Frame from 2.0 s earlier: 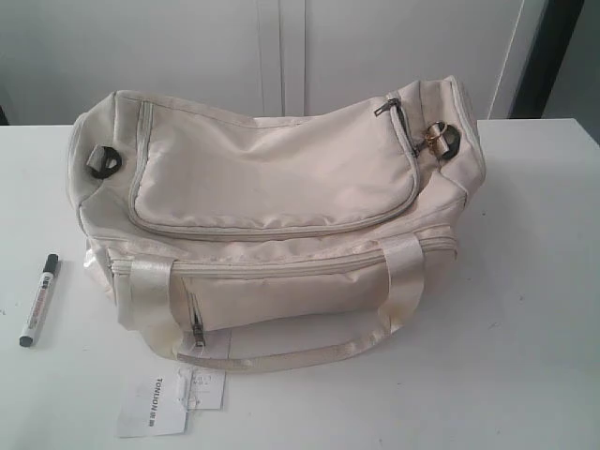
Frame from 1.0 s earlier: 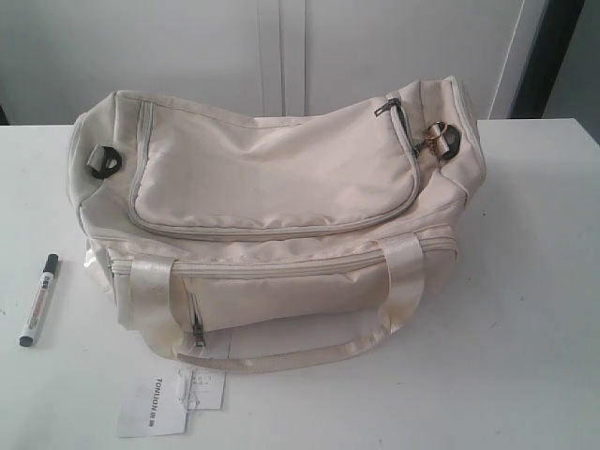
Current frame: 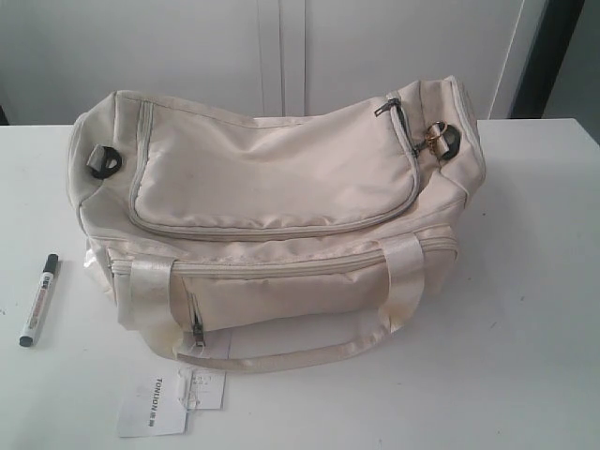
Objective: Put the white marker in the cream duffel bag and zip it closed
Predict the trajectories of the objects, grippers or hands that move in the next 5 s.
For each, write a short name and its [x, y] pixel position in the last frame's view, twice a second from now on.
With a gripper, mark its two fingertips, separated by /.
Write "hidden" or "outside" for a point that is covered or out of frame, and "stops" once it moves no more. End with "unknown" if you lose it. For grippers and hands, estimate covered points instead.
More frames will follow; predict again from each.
right gripper: outside outside [515, 67]/[555, 79] [474, 82]/[520, 88] [433, 97]/[485, 97] [433, 106]/[465, 108] [441, 113]/[451, 116] stops

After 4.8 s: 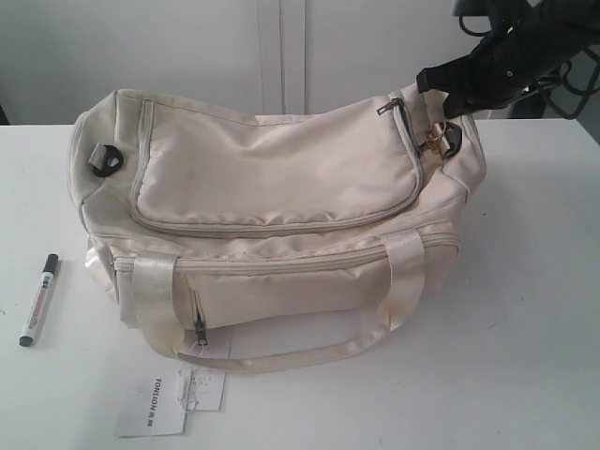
left gripper: outside outside [100, 212]/[104, 195] [222, 191]/[228, 176] [311, 169]/[316, 155] [364, 157]/[365, 140] [389, 154]/[387, 134] [425, 154]/[418, 135] [441, 157]/[429, 136] [448, 157]/[431, 133] [447, 159]/[431, 139]

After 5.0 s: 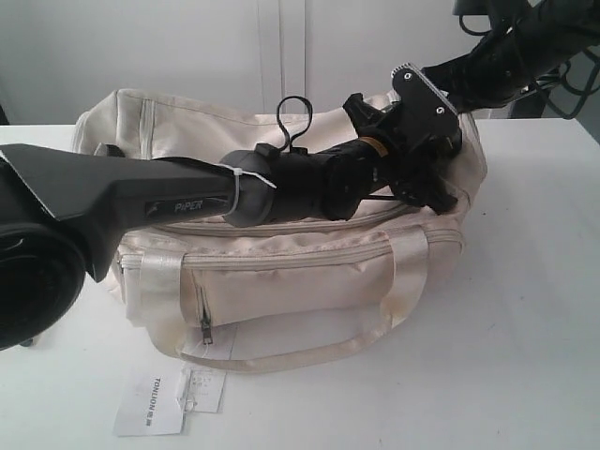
left gripper: [447, 159]/[431, 139] [438, 153]/[433, 146] [428, 144]/[424, 138] [425, 137]/[421, 131] [430, 136]/[427, 130] [434, 137]/[430, 131] [435, 142]/[431, 137] [432, 153]/[428, 148] [428, 164]/[425, 159] [424, 175]/[420, 171] [417, 187]/[413, 183]

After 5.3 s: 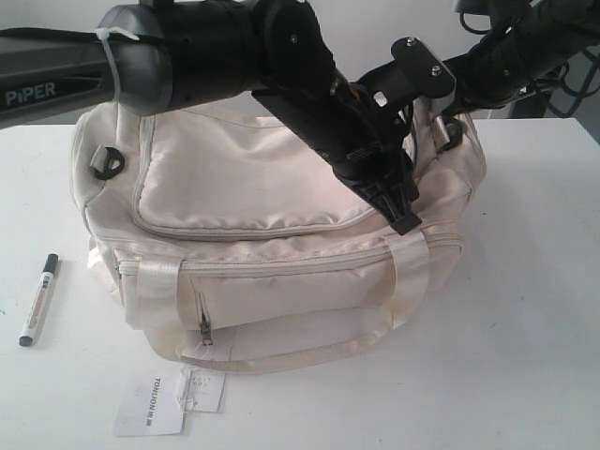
left gripper: [413, 194]/[409, 190] [394, 194]/[389, 191] [382, 199]/[378, 196] [378, 202]/[373, 199] [377, 202]/[372, 199] [376, 204]/[371, 201] [375, 208]/[370, 206] [374, 213]/[369, 210] [373, 217]/[368, 214] [373, 217]/[368, 215] [369, 220]/[364, 218]
right gripper: [442, 112]/[448, 114] [442, 112]/[448, 114] [442, 112]/[448, 114] [442, 112]/[448, 114] [442, 112]/[448, 114] [447, 109]/[464, 111] [454, 103]/[490, 106] [457, 113]/[509, 117] [438, 163]/[489, 175] [426, 175]/[455, 186] [432, 177]/[437, 181]

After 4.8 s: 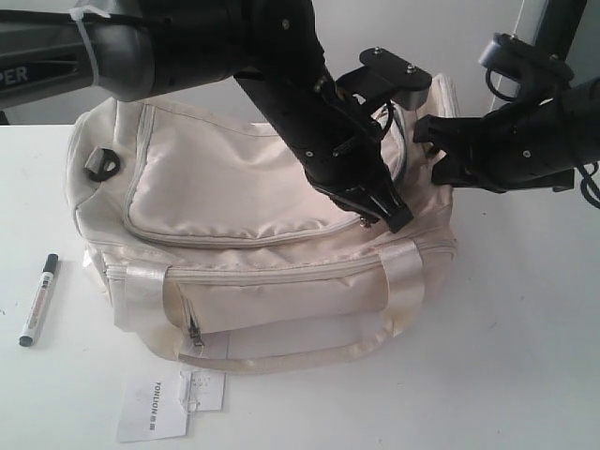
left gripper: [373, 217]/[368, 215] [362, 225]/[357, 222] [351, 232]/[345, 229] [335, 217]/[329, 214] [334, 217]/[328, 214] [337, 211]/[331, 208] [337, 209]/[331, 206] [325, 213]/[319, 210] [306, 219]/[301, 217] [289, 223]/[283, 221] [276, 226]/[270, 224]
right gripper: [432, 176]/[438, 181] [431, 177]/[436, 182] [430, 178]/[435, 183] [430, 178]/[435, 183] [407, 126]/[451, 141] [380, 126]/[417, 151] [378, 135]/[394, 149] [385, 141]/[390, 146] [388, 142]/[392, 147] stops

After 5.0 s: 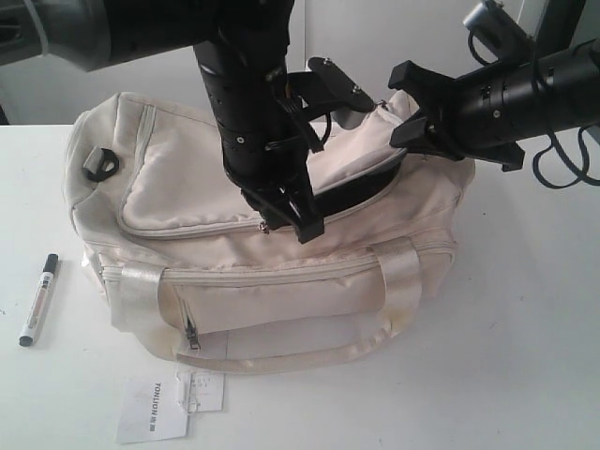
left gripper: [276, 226]/[270, 224] [263, 225]/[258, 223] [258, 220]/[252, 218] [255, 217]/[249, 216] [253, 209]/[248, 207] [248, 192]/[243, 190] [247, 188]/[241, 186] [253, 192]/[247, 190] [257, 196]/[251, 194] stops
right gripper: [391, 141]/[395, 145] [392, 139]/[396, 143] [394, 139]/[397, 143] [396, 141]/[399, 145] [399, 143]/[403, 148] [402, 142]/[405, 147] [400, 106]/[437, 116] [414, 132]/[433, 147] [379, 147]/[388, 183] [341, 156]/[347, 207] [345, 174]/[349, 195]

